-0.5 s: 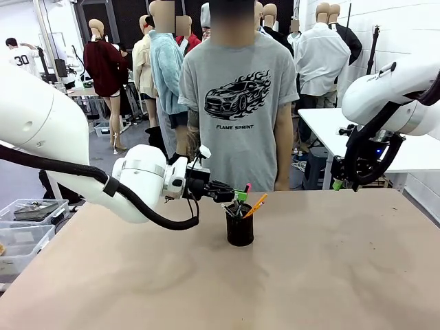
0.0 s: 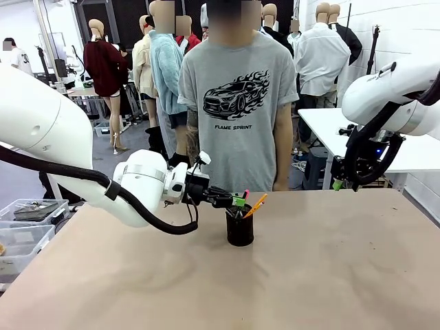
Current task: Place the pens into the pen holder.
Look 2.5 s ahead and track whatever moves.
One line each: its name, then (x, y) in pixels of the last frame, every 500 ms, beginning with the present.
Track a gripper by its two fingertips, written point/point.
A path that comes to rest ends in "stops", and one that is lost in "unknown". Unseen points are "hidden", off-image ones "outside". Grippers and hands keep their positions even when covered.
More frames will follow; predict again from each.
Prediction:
pink-capped pen: (240, 210) (241, 221) stops
robot's left gripper: (244, 203)/(244, 202) (245, 204)/(243, 198) (231, 184)/(225, 173) (188, 170)/(175, 162) (141, 157)/(120, 154) (118, 181)/(94, 179)

